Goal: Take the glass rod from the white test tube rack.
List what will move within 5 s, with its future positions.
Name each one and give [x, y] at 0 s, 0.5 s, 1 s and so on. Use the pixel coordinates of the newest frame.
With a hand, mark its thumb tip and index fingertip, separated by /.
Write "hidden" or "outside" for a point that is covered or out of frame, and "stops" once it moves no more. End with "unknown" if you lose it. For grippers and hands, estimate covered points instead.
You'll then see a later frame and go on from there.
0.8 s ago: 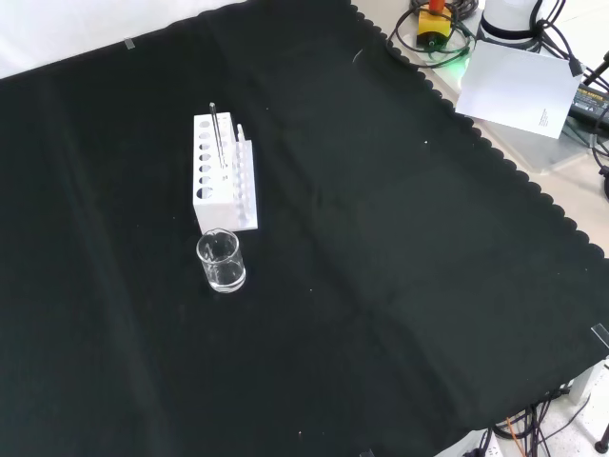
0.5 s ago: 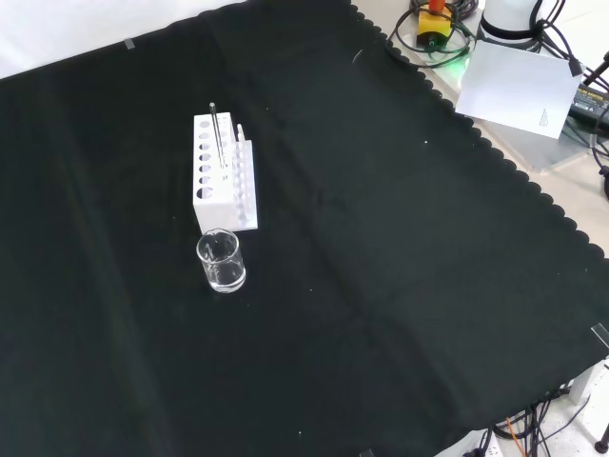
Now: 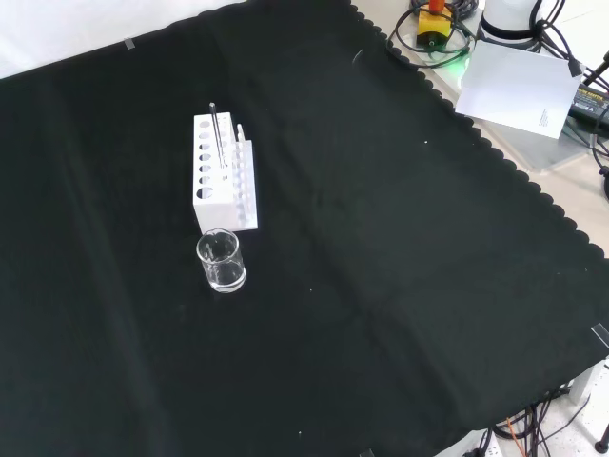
white robot hand: outside outside outside outside outside outside [228, 40]/[146, 22] [231, 57]/[151, 42] [236, 79]/[161, 69] [242, 91]/[171, 86] [249, 104]/[181, 102]

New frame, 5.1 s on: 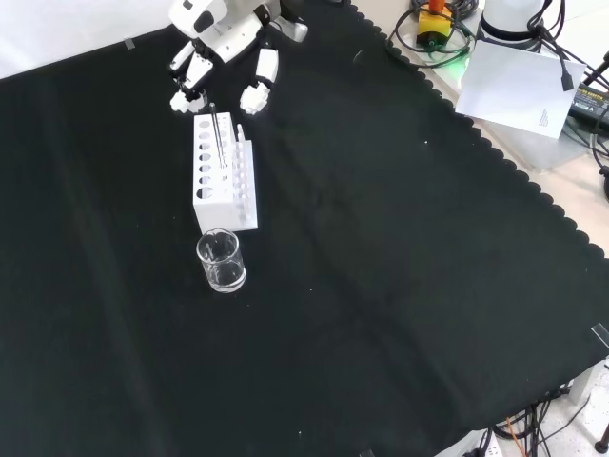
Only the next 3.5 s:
clear glass rod: [221, 154] [221, 154] [221, 154] [221, 154] [218, 150] [219, 133] [225, 109] [228, 95]
white robot hand: [250, 107]/[183, 106] [243, 113]/[178, 115] [234, 112]/[178, 118] [227, 114]/[194, 119] [220, 111]/[201, 114] [223, 91]/[207, 93] [232, 63]/[216, 63] [237, 46]/[222, 46]

